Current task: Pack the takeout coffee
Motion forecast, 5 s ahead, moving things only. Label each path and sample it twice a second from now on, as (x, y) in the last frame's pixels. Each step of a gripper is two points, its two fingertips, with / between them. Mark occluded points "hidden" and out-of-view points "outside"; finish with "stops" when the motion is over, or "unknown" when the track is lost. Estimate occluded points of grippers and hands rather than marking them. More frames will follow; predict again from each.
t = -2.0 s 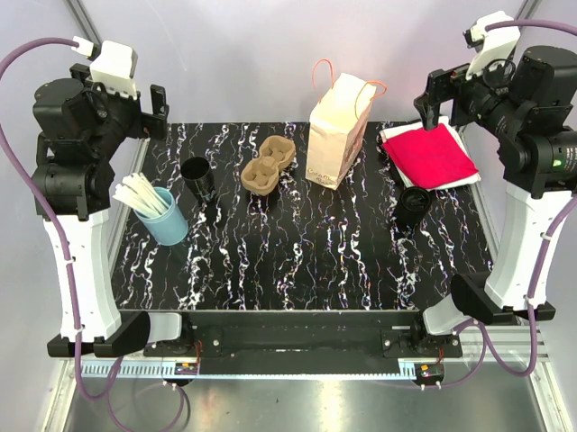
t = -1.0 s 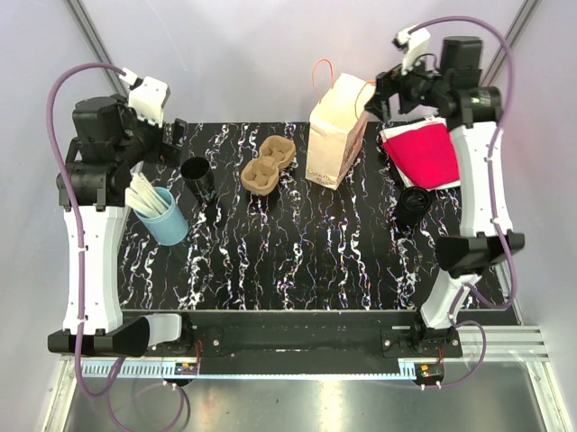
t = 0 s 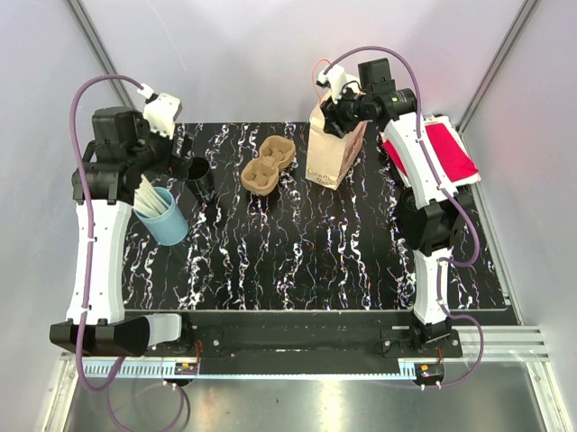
paper bag with orange handles: (339, 131) (345, 140) (352, 148) (371, 165) (381, 170) stops
robot's left gripper: (155, 145)/(190, 159) (160, 146)/(194, 161) (164, 148)/(196, 163) (167, 149)/(199, 164) (168, 149)/(200, 164) (163, 147)/(196, 162) (155, 162)/(190, 176) (157, 167)/(191, 181) (159, 170)/(192, 183) stops
robot's right gripper: (325, 131)/(332, 121) (332, 131)/(332, 131) (353, 135)/(353, 135) (376, 161)/(376, 161) (372, 160)/(390, 135) (314, 116)/(334, 88) (279, 148)/(293, 130) (270, 163)/(282, 146) (267, 169)/(277, 155) (267, 166)/(272, 159) (267, 166)/(272, 159)

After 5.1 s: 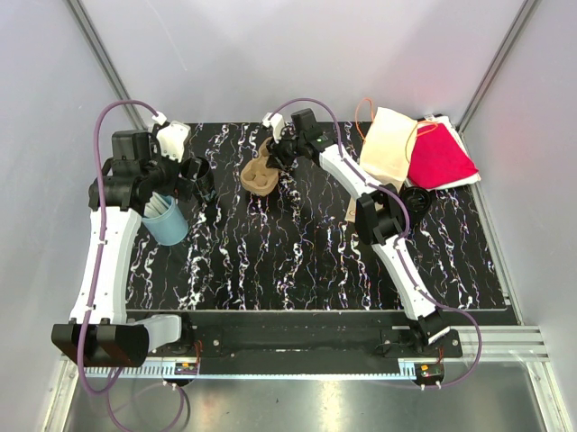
brown pulp cup carrier: (267, 164) (266, 161) (264, 156) (259, 154) (261, 169) (261, 170) (261, 170) (262, 170) (262, 170) (264, 173) (271, 181)
robot's right gripper: (267, 166)/(272, 159) (267, 163)/(272, 156) (266, 156)/(271, 149) (259, 154)/(263, 146) (259, 171)/(263, 164) (258, 174)/(265, 162) (258, 175)/(265, 162) (257, 178)/(264, 164) (258, 178)/(266, 163) (261, 180)/(266, 170) (272, 185)/(276, 175)

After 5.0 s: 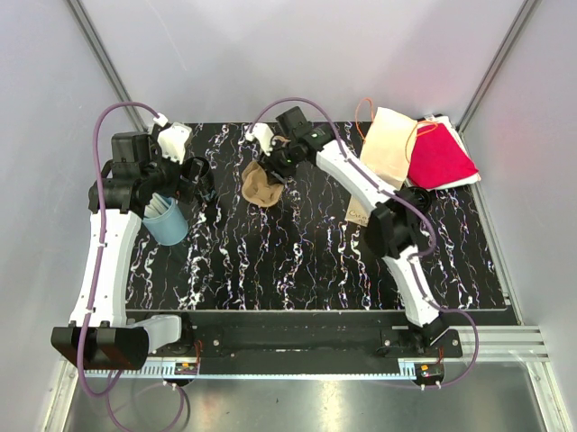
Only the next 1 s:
brown pulp cup carrier: (268, 178) (293, 210) (303, 226)
robot's right gripper: (270, 183)/(274, 173) (297, 223)/(302, 214) (303, 233)/(308, 224)

